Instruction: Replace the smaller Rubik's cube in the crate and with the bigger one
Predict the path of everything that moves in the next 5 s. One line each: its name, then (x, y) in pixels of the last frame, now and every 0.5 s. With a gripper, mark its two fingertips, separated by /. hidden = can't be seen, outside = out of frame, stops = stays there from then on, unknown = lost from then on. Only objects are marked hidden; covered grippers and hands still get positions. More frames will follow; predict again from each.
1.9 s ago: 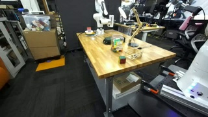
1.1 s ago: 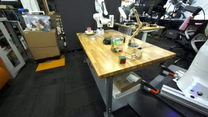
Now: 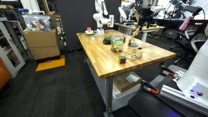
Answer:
gripper: (147, 28)/(141, 30) (144, 33)/(138, 36) (139, 40)/(134, 43) (139, 40)/(134, 43) (138, 45)/(133, 48) (135, 49)/(131, 52) (135, 51)/(132, 54) (136, 51)/(133, 54) (137, 51)/(134, 54) (137, 52)/(134, 55) (137, 53)/(134, 56)

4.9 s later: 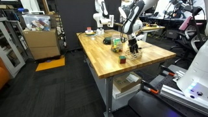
small Rubik's cube: hidden hidden hidden hidden (133, 54) (132, 50) (136, 45) (144, 45) (147, 51) (147, 53) (147, 54)
gripper: (137, 53)/(134, 56) (136, 55)/(133, 57) (136, 55)/(133, 57) (134, 56)/(133, 57) (134, 56)/(133, 57) (132, 50)/(130, 51) (136, 44)/(135, 45) (146, 43)/(144, 44) (149, 51)/(146, 52) (148, 52)/(144, 52) (146, 47)/(139, 48)

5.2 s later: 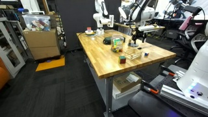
large Rubik's cube: (122, 60) (122, 60) (122, 60) (122, 60) (122, 60) (122, 60) (122, 60) (122, 60) (122, 60) (122, 56) (124, 51)
gripper: (143, 43)/(136, 44) (137, 42)/(131, 44) (134, 45)/(128, 46) (133, 45)/(127, 47) (130, 52)/(122, 52) (130, 52)/(122, 53) (128, 56)/(120, 57) (127, 58)/(119, 59) (124, 60)/(119, 60) (121, 57)/(119, 57) (127, 46)/(125, 47)

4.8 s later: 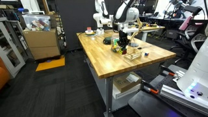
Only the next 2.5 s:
large Rubik's cube: (123, 51) (126, 51) (129, 51) (131, 52) (131, 54) (131, 54)
gripper: (124, 51)/(122, 51) (131, 43)/(129, 44) (134, 46)/(132, 46) (132, 52)/(129, 52) (134, 51)/(127, 51) (132, 49)/(124, 49)

